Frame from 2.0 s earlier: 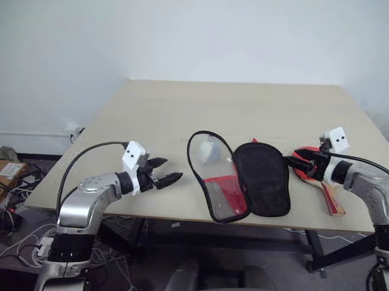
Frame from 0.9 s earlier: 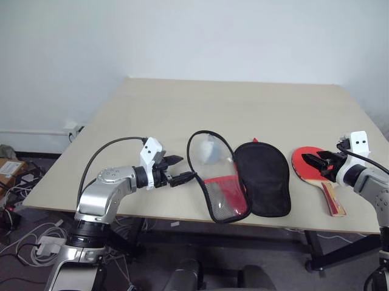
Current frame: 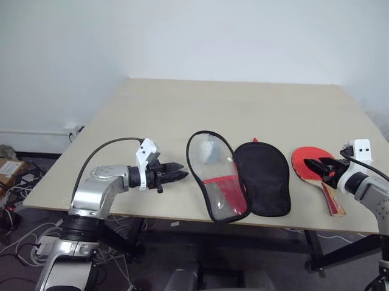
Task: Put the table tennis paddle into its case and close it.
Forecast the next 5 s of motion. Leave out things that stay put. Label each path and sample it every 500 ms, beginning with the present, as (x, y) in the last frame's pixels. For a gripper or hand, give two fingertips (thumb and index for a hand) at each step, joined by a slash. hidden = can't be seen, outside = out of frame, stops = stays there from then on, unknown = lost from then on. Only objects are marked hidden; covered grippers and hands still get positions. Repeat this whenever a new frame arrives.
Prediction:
red table tennis paddle: (319, 172) (319, 172) (319, 172) (319, 172) (316, 172) (310, 169) (305, 150) (308, 145) (310, 140) (300, 135) (277, 149)
right gripper: (304, 159)/(319, 158) (318, 175)/(334, 173) (315, 184)/(333, 182) (312, 193)/(333, 192) (315, 191)/(327, 190) (312, 187)/(321, 188) (306, 171)/(315, 172) (309, 167)/(317, 168) (311, 162)/(318, 164) (301, 156)/(309, 158) (278, 167)/(285, 169)

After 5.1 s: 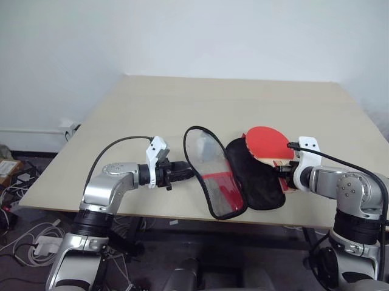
red table tennis paddle: (272, 152) (266, 156) (261, 160) (256, 164) stops
red and black paddle case: (234, 174) (234, 174) (234, 173) (235, 173) (235, 173) (235, 173) (235, 173) (235, 173) (239, 171) (254, 169) (257, 172)
left gripper: (191, 165)/(196, 173) (191, 165)/(196, 173) (190, 166)/(195, 173) (189, 166)/(194, 173) (190, 166)/(195, 174) (189, 168)/(194, 174) (184, 170)/(186, 172) (175, 168)/(177, 169) (208, 162)/(210, 164) (241, 159)/(243, 161) (241, 164)/(244, 166)
right gripper: (274, 169)/(280, 171) (267, 173)/(274, 175) (263, 177)/(270, 179) (258, 181)/(265, 183) (261, 159)/(274, 161) (267, 129)/(285, 132) (268, 128)/(286, 133) (272, 125)/(290, 132) (287, 109)/(301, 117) (312, 85)/(315, 99) (303, 97)/(307, 113)

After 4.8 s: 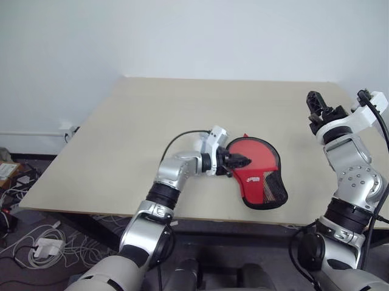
red table tennis paddle: (256, 164) (256, 164) (256, 164) (256, 164) (259, 164) (262, 170) (266, 190) (267, 198) stops
red and black paddle case: (257, 172) (257, 172) (257, 172) (257, 172) (261, 171) (265, 178) (269, 200) (268, 209) stops
blue and white plush zipper charm: (205, 147) (205, 147) (205, 147) (206, 147) (207, 147) (209, 149) (219, 160) (223, 164) stops
left gripper: (249, 159)/(252, 161) (230, 170)/(232, 172) (245, 175)/(246, 179) (253, 178)/(249, 182) (254, 178)/(251, 181) (259, 186)/(256, 189) (262, 210)/(259, 212) (260, 216)/(254, 219) (236, 196)/(233, 199) (213, 161)/(212, 163) (220, 162)/(217, 165)
right gripper: (311, 92)/(314, 109) (291, 105)/(298, 119) (289, 113)/(300, 126) (292, 118)/(305, 130) (290, 118)/(305, 129) (290, 118)/(304, 129) (288, 118)/(304, 129) (283, 122)/(300, 131) (272, 143)/(290, 146) (255, 171)/(272, 166) (251, 180)/(261, 176)

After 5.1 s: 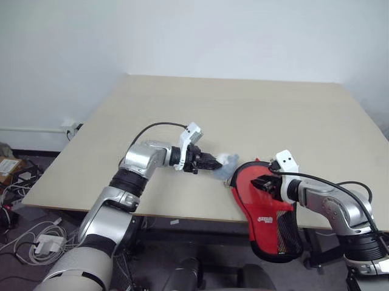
blue and white plush zipper charm: (225, 167) (231, 166) (232, 166) (237, 154) (247, 141) (256, 139) (268, 148) (268, 149) (262, 149) (255, 149) (255, 149)
left gripper: (222, 164)/(219, 167) (232, 165)/(226, 167) (232, 163)/(227, 165) (237, 149)/(233, 152) (247, 136)/(244, 141) (258, 135)/(254, 139) (270, 144)/(266, 148) (267, 143)/(265, 148) (254, 138)/(256, 144) (242, 133)/(247, 140) (244, 151)/(249, 159)
right gripper: (250, 181)/(259, 178) (250, 181)/(259, 178) (251, 182)/(259, 178) (251, 186)/(259, 182) (251, 192)/(259, 188) (248, 196)/(256, 191) (248, 196)/(255, 191) (250, 193)/(258, 188) (254, 188)/(262, 184) (258, 183)/(266, 179) (252, 166)/(262, 163)
human hand: outside outside outside outside (0, 64)/(41, 81) (0, 81)/(35, 98) (0, 112)/(11, 130) outside outside outside outside

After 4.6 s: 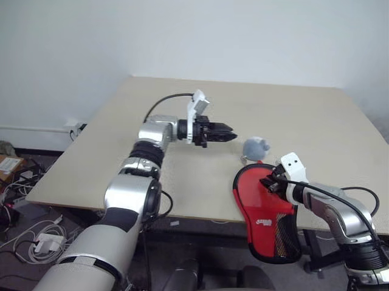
red table tennis paddle: (266, 199) (266, 199) (266, 199) (266, 199) (266, 199) (268, 201) (274, 204) (281, 208) (286, 211) (286, 213) (287, 215)
red and black paddle case: (266, 212) (266, 212) (266, 212) (266, 212) (266, 212) (269, 213) (275, 216) (282, 220) (287, 223) (288, 226) (289, 228)
blue and white plush zipper charm: (255, 149) (255, 149) (255, 149) (259, 149) (266, 149) (285, 158) (310, 180) (335, 203) (348, 231) (343, 262) (341, 289)
left gripper: (233, 129)/(238, 136) (246, 156)/(252, 164) (260, 183)/(266, 193) (263, 188)/(270, 198) (264, 187)/(270, 198) (265, 188)/(272, 199) (269, 191)/(276, 201) (273, 193)/(280, 204) (275, 195)/(282, 206) (275, 196)/(281, 208) (274, 198)/(281, 209)
right gripper: (259, 180)/(267, 176) (250, 163)/(260, 159) (241, 146)/(254, 143) (247, 145)/(258, 142) (256, 148)/(264, 144) (277, 158)/(285, 153) (304, 179)/(313, 176) (331, 200)/(341, 199) (345, 228)/(355, 227) (344, 258)/(353, 256) (345, 283)/(354, 281)

